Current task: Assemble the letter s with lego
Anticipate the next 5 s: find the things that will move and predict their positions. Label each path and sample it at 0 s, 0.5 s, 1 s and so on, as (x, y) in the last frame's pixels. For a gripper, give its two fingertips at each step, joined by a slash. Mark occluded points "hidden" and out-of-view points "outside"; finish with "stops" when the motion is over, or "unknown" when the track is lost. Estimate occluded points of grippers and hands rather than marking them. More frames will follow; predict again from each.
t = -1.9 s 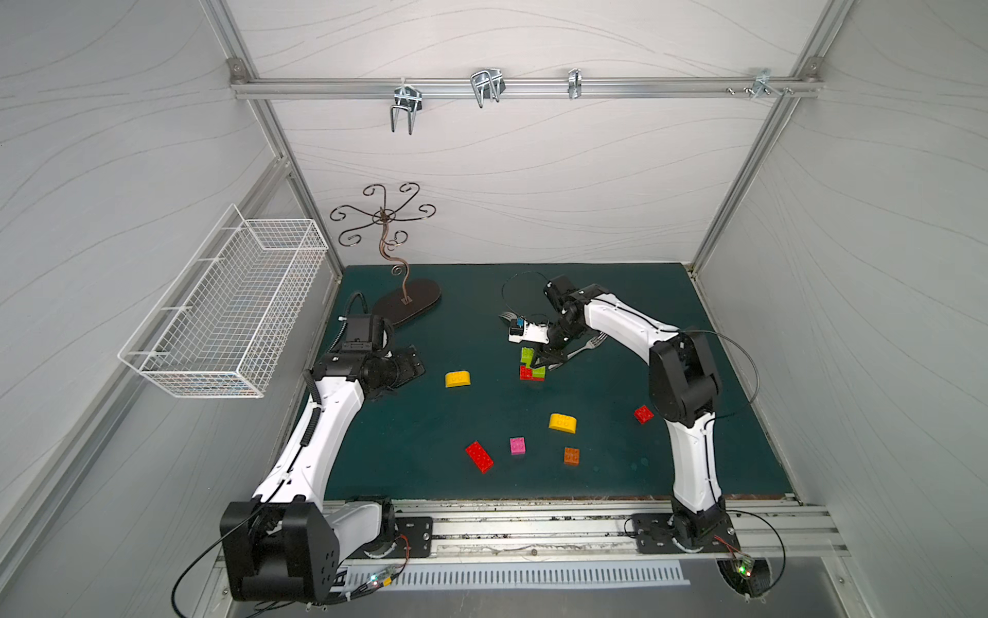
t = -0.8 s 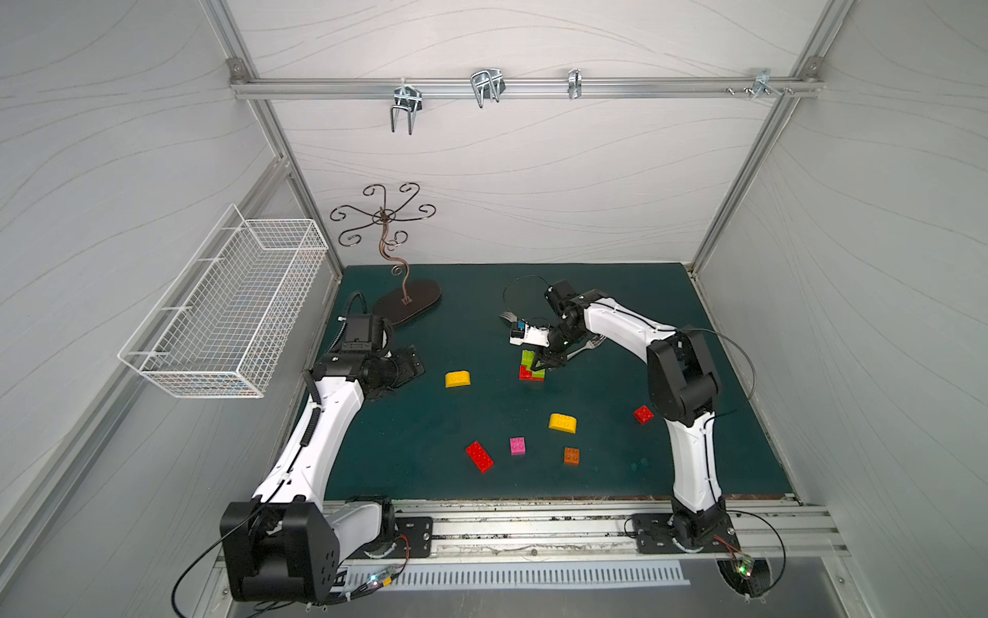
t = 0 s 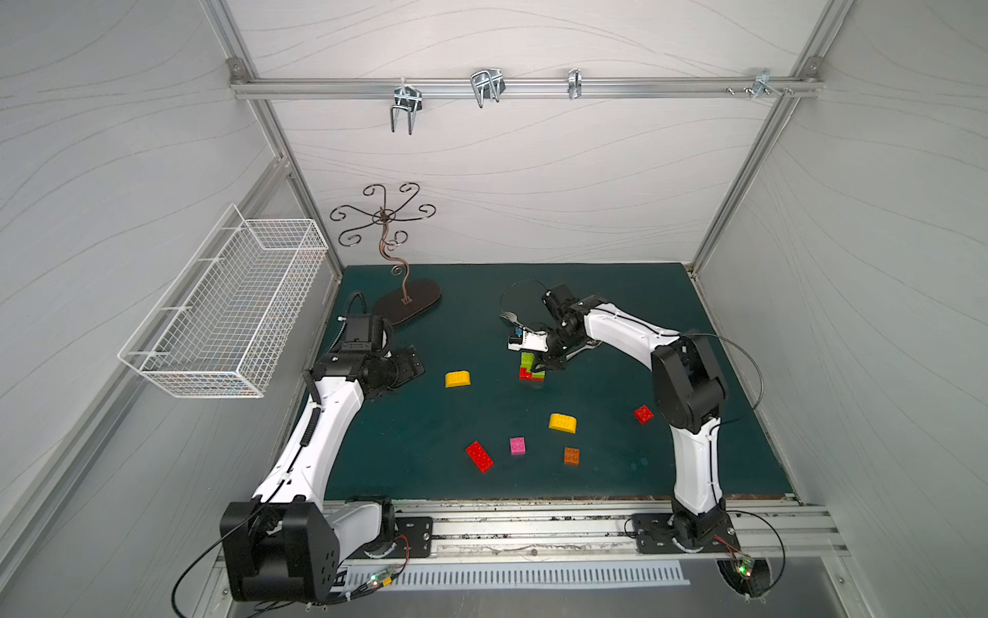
robot's right gripper: (534, 370)/(534, 361) (534, 369)/(534, 359) (535, 369)/(535, 359) (534, 369)/(534, 359) (535, 371)/(535, 361) (534, 372)/(533, 362) (535, 372)/(534, 362) (539, 379)/(538, 366) (544, 381)/(545, 360) (569, 394)/(574, 367) (578, 430)/(585, 404)

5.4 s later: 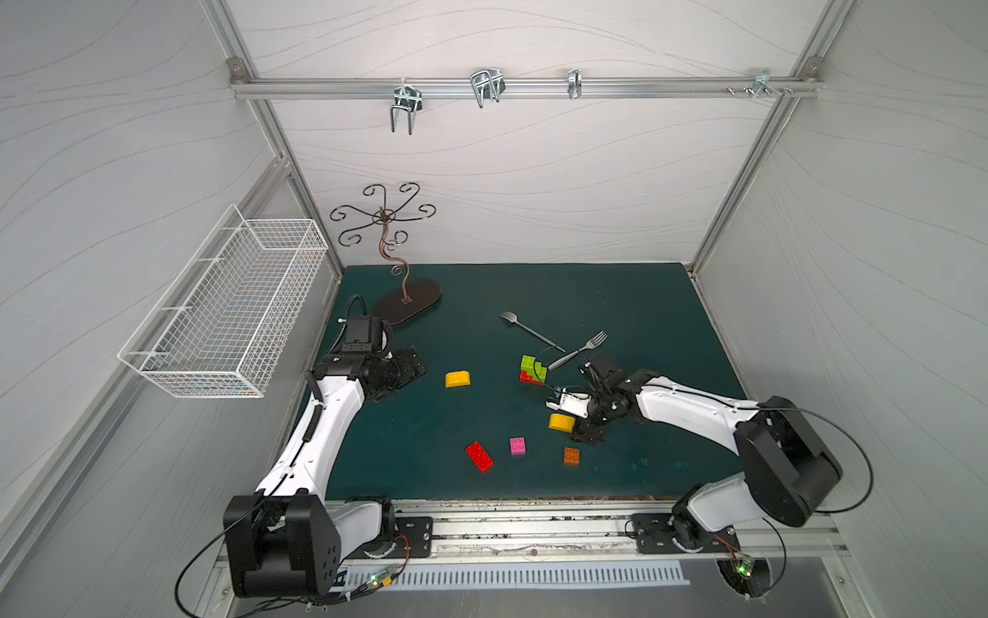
yellow curved lego brick: (562, 423) (559, 425) (525, 418) (512, 417) (512, 418) (513, 419) (513, 419) (513, 419) (535, 369) (548, 345) (542, 354)
robot's left gripper: (395, 384)/(424, 366) (395, 384)/(424, 366) (395, 384)/(424, 366) (395, 384)/(424, 366) (394, 384)/(424, 366) (393, 384)/(423, 366) (393, 384)/(422, 366) (392, 384)/(422, 366) (434, 369)/(453, 354) (491, 353)/(504, 331) (505, 365)/(517, 344)
robot's right gripper: (572, 437)/(578, 411) (560, 434)/(562, 420) (523, 419)/(524, 408) (510, 425)/(512, 409) (526, 430)/(529, 407) (522, 431)/(526, 410) (519, 430)/(524, 411) (518, 428)/(522, 414) (537, 366)/(540, 355) (557, 354)/(560, 343) (549, 365)/(551, 355)

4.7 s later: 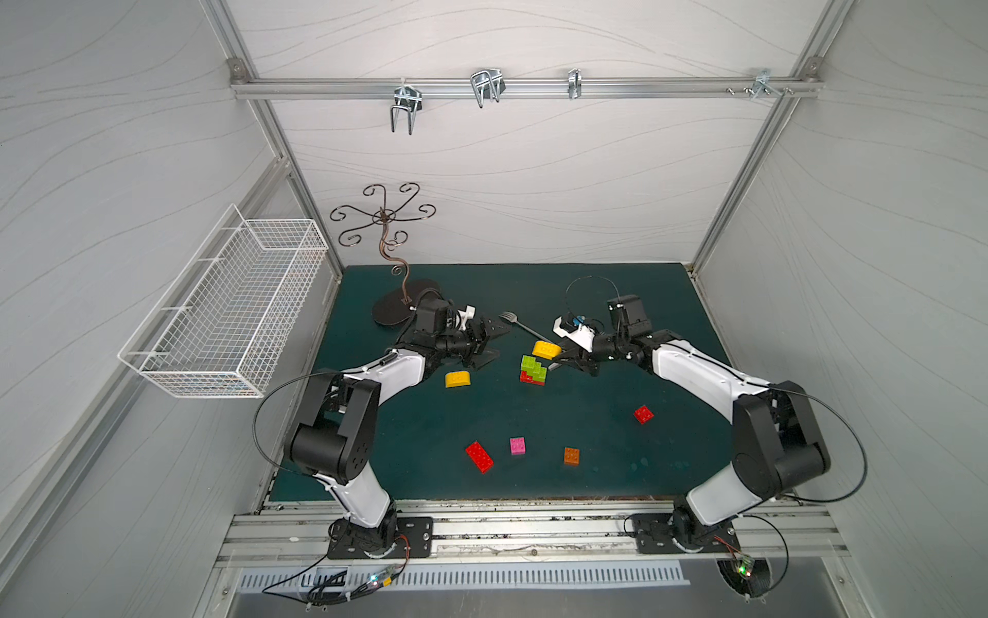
robot's left gripper: (500, 352)/(512, 330) (508, 370)/(521, 350) (516, 370)/(528, 351) (521, 374)/(532, 356) stops

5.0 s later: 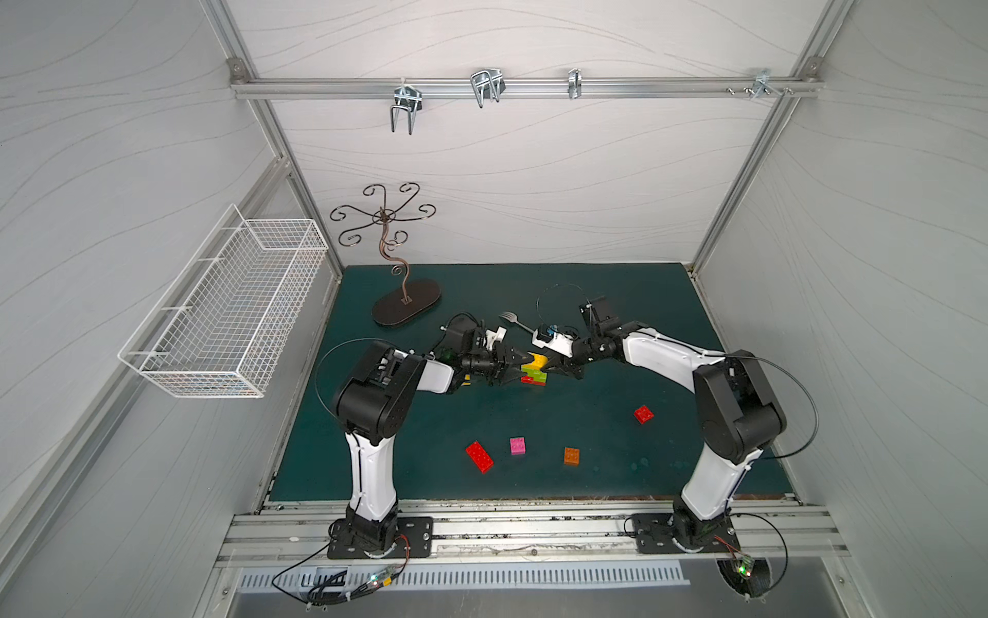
robot's left gripper: (528, 371)/(534, 360) (528, 371)/(534, 360) (528, 372)/(535, 360) (528, 371)/(535, 360) (529, 371)/(534, 361) (529, 370)/(534, 361) (526, 375)/(535, 361) (525, 376)/(536, 358) (504, 354)/(517, 338) (466, 361)/(481, 344) (465, 365)/(480, 348)
robot's right gripper: (543, 369)/(544, 359) (543, 369)/(544, 359) (544, 369)/(545, 359) (545, 369)/(546, 359) (545, 370)/(546, 360) (546, 370)/(546, 360) (546, 376)/(547, 359) (561, 365)/(566, 345) (573, 365)/(585, 331) (552, 424)/(571, 397) (542, 405)/(566, 381)

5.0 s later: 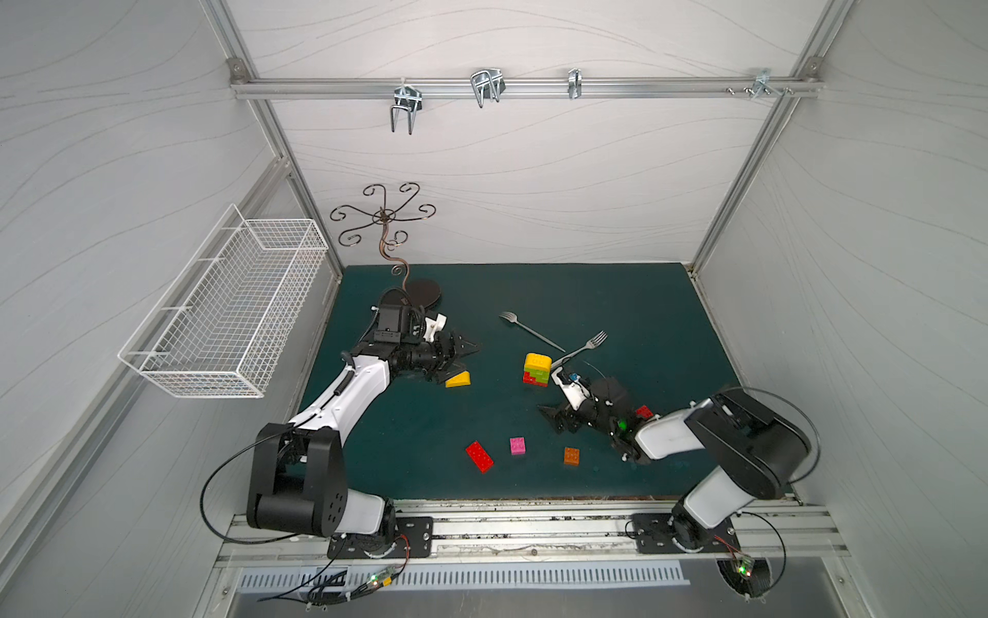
lime green lego brick: (531, 368) (531, 368) (531, 368) (530, 368) (529, 368) (529, 368) (527, 366) (519, 341) (502, 337) (496, 345) (492, 356)
red and green lego stack: (536, 377) (536, 377) (536, 377) (535, 378) (534, 379) (534, 379) (532, 377) (522, 357) (507, 355) (502, 363) (498, 372)
yellow curved lego brick: (537, 362) (537, 362) (537, 362) (536, 362) (536, 363) (536, 363) (534, 363) (527, 336) (508, 331) (502, 339) (498, 350)
robot's right gripper: (542, 405)/(566, 381) (539, 385)/(561, 361) (532, 388)/(550, 361) (535, 400)/(548, 379) (539, 393)/(548, 380) (539, 389)/(547, 378) (538, 387)/(543, 379) (528, 364)/(531, 357) (514, 362)/(516, 361) (501, 378)/(504, 380) (502, 377)/(506, 382)

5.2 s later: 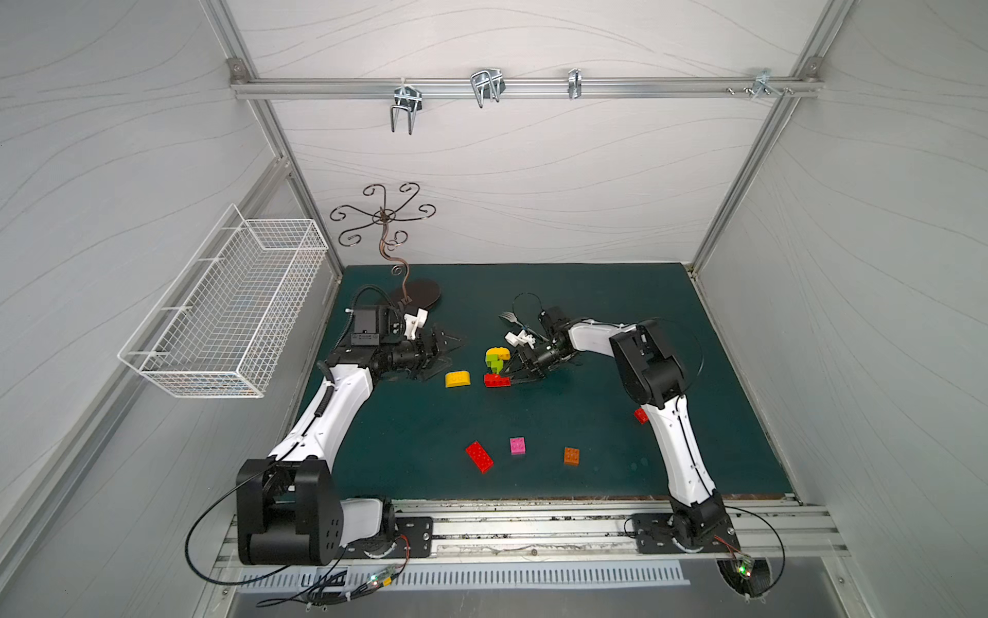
long red lego brick: (480, 456) (480, 456) (480, 456) (480, 456) (480, 456) (480, 456) (480, 456) (497, 434) (528, 402) (541, 395) (540, 394)
robot's left gripper: (450, 360)/(464, 342) (448, 359)/(464, 340) (446, 360)/(463, 341) (451, 385)/(477, 373) (463, 425)/(496, 448) (466, 432)/(489, 466) (468, 441)/(488, 471) (473, 441)/(489, 462) (528, 393)/(553, 400) (528, 384)/(551, 384) (529, 395)/(552, 396)
robot's right gripper: (502, 376)/(508, 382) (499, 377)/(512, 380) (500, 375)/(524, 375) (584, 333)/(615, 343) (605, 336)/(639, 340) (608, 345)/(643, 349) (608, 346)/(642, 350) (608, 347)/(643, 351) (643, 338)/(680, 353) (639, 341)/(677, 355) (637, 341)/(673, 356)

